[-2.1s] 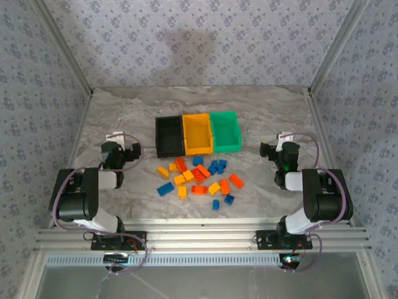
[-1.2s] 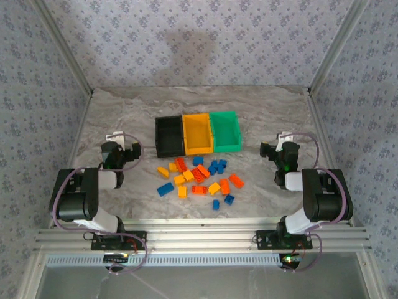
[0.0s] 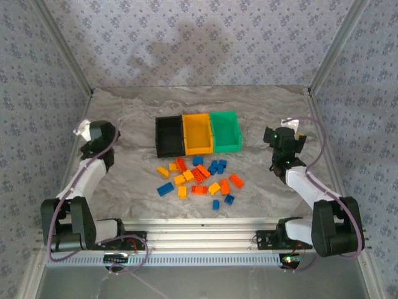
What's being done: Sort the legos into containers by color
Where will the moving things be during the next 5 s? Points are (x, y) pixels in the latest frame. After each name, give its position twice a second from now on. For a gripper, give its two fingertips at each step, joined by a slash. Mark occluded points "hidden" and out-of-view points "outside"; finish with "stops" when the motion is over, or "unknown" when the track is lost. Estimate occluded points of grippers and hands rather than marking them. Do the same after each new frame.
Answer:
robot's left gripper: (90, 145)/(107, 129) (95, 152)/(105, 133) (118, 144)/(132, 128) (145, 164)/(161, 154) (147, 169)/(162, 159) (147, 169)/(162, 159) (147, 171)/(162, 161) stops
robot's right gripper: (274, 129)/(297, 134) (298, 131)/(311, 149) (254, 142)/(272, 150) (231, 172)/(247, 173) (240, 129)/(252, 133) (236, 123)/(244, 125) (236, 133)/(240, 134) (239, 136)/(241, 137) (245, 141)/(247, 141) (241, 139)/(243, 139) (236, 137)/(248, 138)

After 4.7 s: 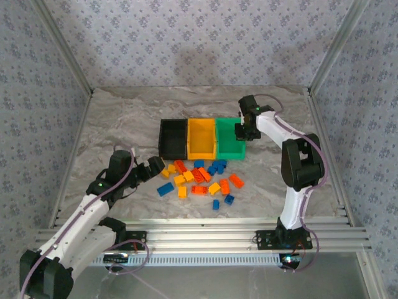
small blue brick: (216, 204) (216, 204) (216, 204) (216, 204) hidden hidden (229, 134) hidden hidden hidden hidden
robot's left gripper: (147, 173)/(162, 163) (146, 175)/(162, 165) (140, 180)/(157, 170) (142, 183)/(158, 172) (142, 183)/(158, 172) (141, 182)/(157, 171) (140, 185)/(157, 174) (145, 187)/(161, 180) (150, 187)/(170, 186) (154, 184)/(174, 186) (161, 182)/(177, 183)
robot's right gripper: (241, 138)/(243, 138) (233, 135)/(247, 136) (218, 185)/(235, 183) (211, 200)/(222, 199) (215, 201)/(219, 200) (224, 156)/(228, 157) (229, 129)/(233, 130) (222, 127)/(236, 130) (224, 138)/(239, 142) (226, 137)/(241, 142) (227, 136)/(241, 141)

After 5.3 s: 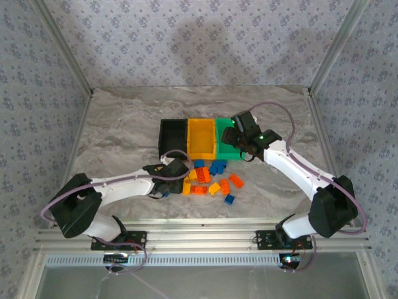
small blue brick: hidden hidden hidden hidden hidden (235, 140) (233, 136) (232, 132) stops
long blue brick: (168, 189) hidden hidden hidden hidden (203, 148) (213, 147) (224, 146) (229, 145) stops
robot's left gripper: (162, 183)/(177, 185) (154, 184)/(173, 187) (157, 189)/(175, 194) (166, 191)/(175, 193) (164, 185)/(171, 186) (196, 153)/(202, 154) (229, 138)/(235, 139) (229, 127)/(248, 131) (198, 145)/(218, 150) (170, 167)/(190, 169) (165, 171)/(186, 172)
robot's right gripper: (227, 136)/(242, 141) (227, 136)/(242, 141) (228, 136)/(243, 141) (231, 138)/(246, 143) (235, 141)/(249, 146) (242, 149)/(256, 155) (247, 154)/(261, 161) (246, 158)/(260, 164) (233, 174)/(248, 176) (232, 181)/(246, 181) (238, 180)/(246, 181)

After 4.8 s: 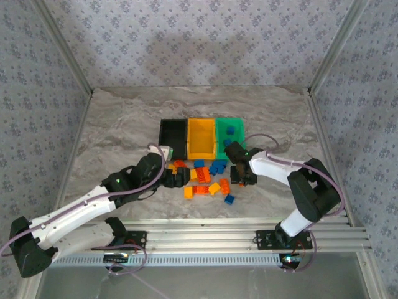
long orange brick: (240, 179) (240, 175) (220, 150) (206, 137) (206, 141) stops
robot's left gripper: (166, 169)/(187, 171) (162, 171)/(184, 172) (152, 177)/(174, 177) (150, 179)/(172, 179) (152, 181)/(174, 180) (167, 187)/(187, 189) (173, 193)/(191, 197) (182, 190)/(195, 193) (177, 188)/(189, 191) (179, 191)/(185, 192) (170, 158)/(177, 158)
robot's right gripper: (237, 180)/(247, 181) (239, 178)/(245, 179) (199, 140)/(205, 139) (200, 131)/(213, 131) (190, 133)/(211, 129) (212, 147)/(234, 148) (223, 158)/(243, 160) (225, 159)/(245, 161) stops

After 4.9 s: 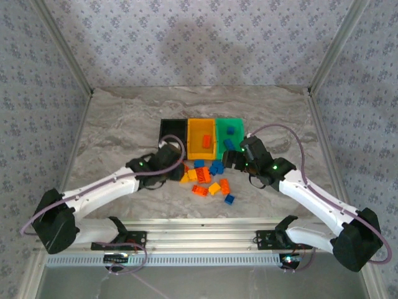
robot's left gripper: (173, 169)/(180, 169) (172, 137)/(178, 137) (170, 130)/(187, 128) (168, 159)/(190, 160) (161, 171)/(181, 170) (160, 174)/(180, 174) (159, 176)/(180, 176) (157, 181)/(178, 181) (155, 183)/(176, 183) (155, 181)/(172, 179) (152, 171)/(166, 166)
robot's right gripper: (227, 157)/(247, 161) (229, 159)/(249, 164) (228, 163)/(248, 167) (221, 185)/(240, 186) (227, 200)/(239, 200) (231, 198)/(242, 199) (236, 184)/(243, 185) (231, 134)/(238, 136) (224, 126)/(241, 130) (218, 146)/(236, 150) (220, 146)/(238, 150)

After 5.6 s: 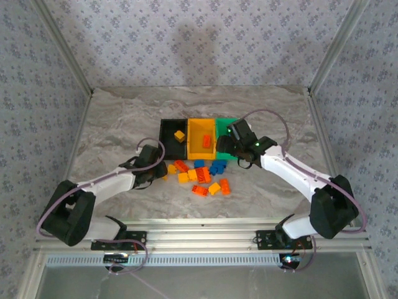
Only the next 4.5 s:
long yellow brick: (162, 173) (158, 179) (159, 170) (169, 149) (176, 142) stops
robot's left gripper: (154, 171)/(163, 168) (153, 178)/(160, 175) (154, 174)/(158, 173) (170, 137)/(174, 136) (166, 137)/(182, 135) (159, 176)/(174, 175) (161, 173)/(175, 172) (168, 168)/(177, 168) (166, 165)/(172, 165) (170, 136)/(178, 135)
robot's right gripper: (221, 144)/(239, 149) (222, 144)/(240, 149) (224, 146)/(242, 151) (225, 152)/(243, 157) (225, 152)/(243, 158) (226, 155)/(243, 160) (226, 155)/(243, 160) stops

